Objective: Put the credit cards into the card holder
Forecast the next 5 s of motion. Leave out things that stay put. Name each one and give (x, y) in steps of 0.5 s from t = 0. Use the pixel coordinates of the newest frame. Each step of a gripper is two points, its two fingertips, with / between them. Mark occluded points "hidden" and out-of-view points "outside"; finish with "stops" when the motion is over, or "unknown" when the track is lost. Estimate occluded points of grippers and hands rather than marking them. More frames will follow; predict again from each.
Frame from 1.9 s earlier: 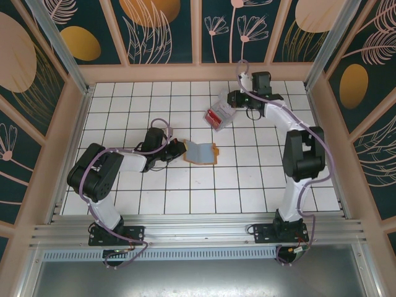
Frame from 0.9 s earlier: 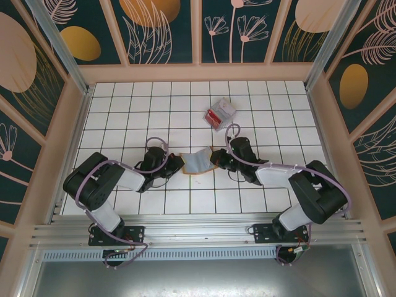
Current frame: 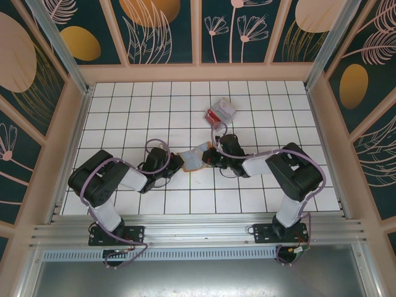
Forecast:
orange card holder with clear sleeves: (196, 157) (195, 155) (197, 157) (193, 160) (192, 161) (193, 162) (190, 172) stops
white patterned credit card: (198, 155) (196, 153) (195, 155) (193, 156) (193, 158) (194, 160) (195, 167) (194, 171) (193, 169) stops
robot's left gripper: (183, 161)/(184, 160) (184, 161)/(184, 160) (181, 161)/(185, 159) (172, 165)/(172, 165) stops
robot's right gripper: (202, 157)/(202, 157) (200, 155)/(200, 155) (197, 158)/(198, 158) (196, 159)/(197, 159) (195, 159)/(196, 159) (197, 162)/(197, 162) (198, 168)/(198, 168) (198, 173)/(199, 173) (198, 169)/(198, 169) (196, 163)/(196, 163) (195, 167)/(196, 167)

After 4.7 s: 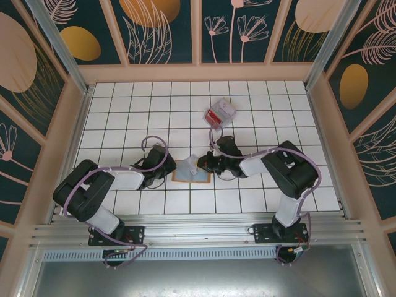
white patterned credit card: (192, 165) (192, 169) (191, 173) (189, 173) (191, 172) (191, 172) (191, 172) (191, 171) (188, 171) stops
robot's left gripper: (173, 163)/(173, 163) (171, 166)/(171, 166) (168, 169)/(168, 169) (170, 170)/(170, 170) (172, 176)/(173, 176) (171, 178)/(175, 175) (175, 178)/(177, 177) (177, 177)/(177, 177) (178, 177)/(178, 176) (177, 176)/(178, 176) (168, 152)/(173, 150)
robot's right gripper: (197, 165)/(197, 165) (192, 169)/(195, 171) (191, 171)/(199, 174) (184, 172)/(193, 173) (191, 170)/(194, 171) (191, 170)/(195, 171) (192, 171)/(192, 171) (196, 171)/(196, 171) (195, 169)/(195, 169) (193, 168)/(197, 169) (205, 160)/(208, 161)

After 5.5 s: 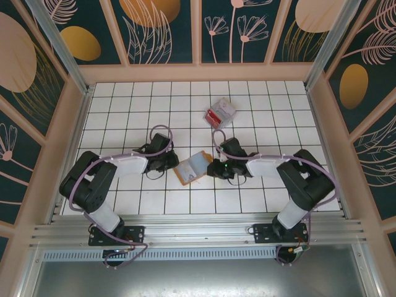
orange card holder with clear sleeves: (194, 168) (192, 162) (193, 159) (194, 158) stops
white patterned credit card: (186, 171) (196, 166) (200, 161) (202, 158) stops
pale pink patterned credit card: (226, 108) (226, 108) (226, 108) (226, 108) (226, 108) (226, 108) (227, 108) (228, 108) (227, 107) (225, 108) (214, 127)
robot's left gripper: (174, 162)/(176, 161) (184, 177)/(186, 176) (200, 169)/(202, 168) (195, 134)/(201, 131) (205, 124)/(211, 120) (205, 125)/(212, 121) (205, 125)/(212, 121) (205, 125)/(212, 122) (205, 125)/(212, 122) (203, 126)/(210, 123) (181, 137)/(189, 134)
robot's right gripper: (208, 173)/(211, 174) (191, 141)/(193, 141) (203, 128)/(206, 129) (227, 101)/(240, 102) (223, 106)/(238, 104) (226, 107)/(238, 105) (227, 106)/(239, 104) (230, 103)/(239, 102) (232, 102)/(234, 102) (230, 97)/(230, 97) (214, 131)/(214, 131)

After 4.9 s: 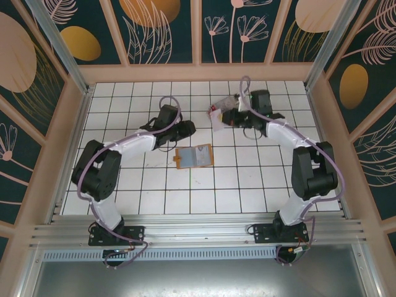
pale pink patterned credit card: (217, 120) (202, 156) (198, 156) (193, 157) (187, 157) (184, 157) (184, 157) (186, 156) stops
robot's left gripper: (186, 132)/(193, 128) (169, 159)/(176, 157) (170, 159)/(174, 157) (170, 159)/(174, 157) (171, 159)/(175, 157) (171, 159)/(175, 157) (171, 158)/(175, 157) (172, 155)/(178, 152) (177, 151)/(182, 149) (173, 159)/(180, 155) (174, 159)/(184, 154)
robot's right gripper: (220, 118)/(220, 118) (205, 153)/(205, 154) (201, 154)/(201, 154) (197, 152)/(197, 152) (193, 153)/(193, 153) (187, 154)/(187, 154) (187, 154)/(191, 154) (202, 147)/(208, 148) (204, 153)/(209, 154) stops

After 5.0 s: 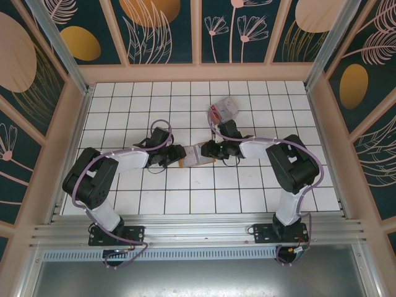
pale pink patterned credit card: (189, 156) (188, 157) (191, 152) (194, 148) (196, 148) (197, 149) (197, 149) (197, 149) (195, 151) (191, 151) (190, 151)
robot's left gripper: (174, 159)/(184, 155) (179, 160)/(185, 159) (184, 150)/(186, 149) (191, 147)/(192, 147) (190, 147)/(191, 147) (182, 154)/(183, 154) stops
robot's right gripper: (202, 153)/(208, 154) (202, 153)/(207, 154) (201, 152)/(207, 153) (201, 152)/(206, 153) (202, 151)/(207, 153) (203, 152)/(210, 153) (205, 153)/(212, 154) (205, 148)/(212, 147) (204, 145)/(212, 143) (202, 147)/(210, 145) (197, 152)/(206, 149)

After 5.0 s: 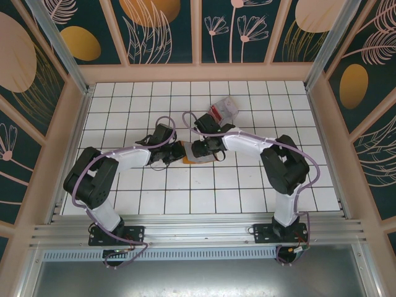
robot's left gripper: (183, 154)/(184, 153) (183, 154)/(184, 154) (182, 155)/(183, 154) (185, 150)/(186, 150) (187, 148)/(188, 148) (188, 147)/(191, 145) (190, 150)/(193, 147) (190, 149)/(191, 149) (188, 144)/(188, 144) (188, 143)/(189, 143) (198, 142)/(199, 142)
robot's right gripper: (197, 152)/(205, 149) (190, 157)/(199, 154) (188, 157)/(199, 156) (189, 154)/(198, 155) (193, 154)/(199, 156) (196, 153)/(201, 155) (196, 153)/(201, 155) (196, 153)/(201, 155) (193, 151)/(200, 154) (200, 152)/(203, 153) (199, 151)/(203, 152)

